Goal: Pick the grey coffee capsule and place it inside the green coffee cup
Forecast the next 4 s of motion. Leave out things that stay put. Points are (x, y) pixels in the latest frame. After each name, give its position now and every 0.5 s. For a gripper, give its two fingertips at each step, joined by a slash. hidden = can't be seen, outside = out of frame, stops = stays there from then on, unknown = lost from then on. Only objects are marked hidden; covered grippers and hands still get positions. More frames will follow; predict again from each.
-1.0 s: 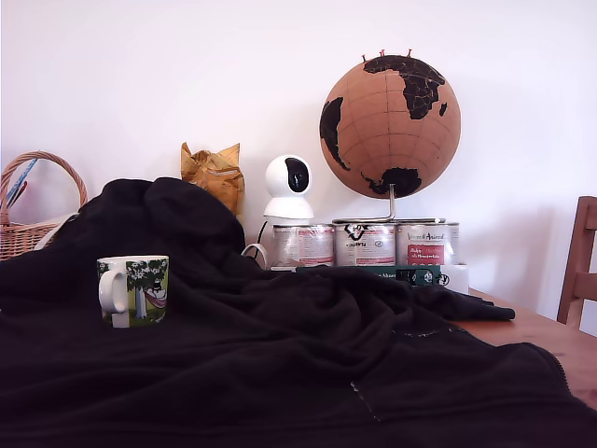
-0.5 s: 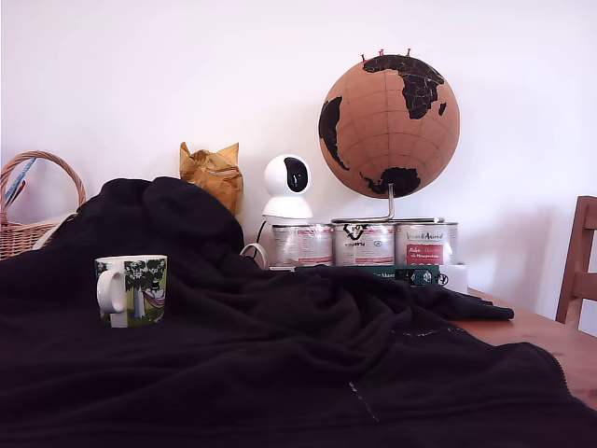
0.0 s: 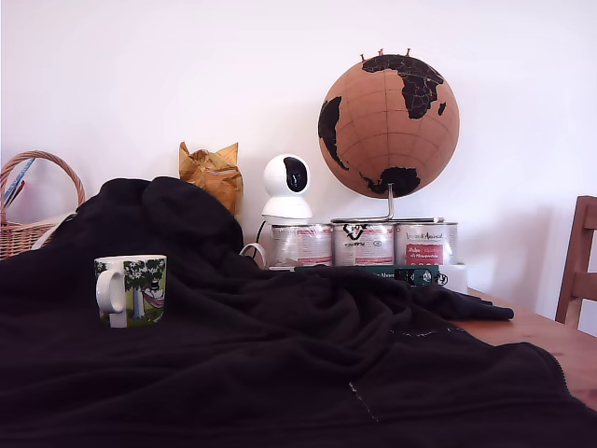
grey coffee capsule: hidden hidden hidden hidden hidden (51, 233) (98, 211) (117, 229) hidden
gripper: outside outside outside/(6, 269) outside/(12, 312) outside/(6, 296) (64, 191)/(89, 186) (112, 185)/(135, 179) (111, 194)/(146, 187) (109, 155)/(120, 154)

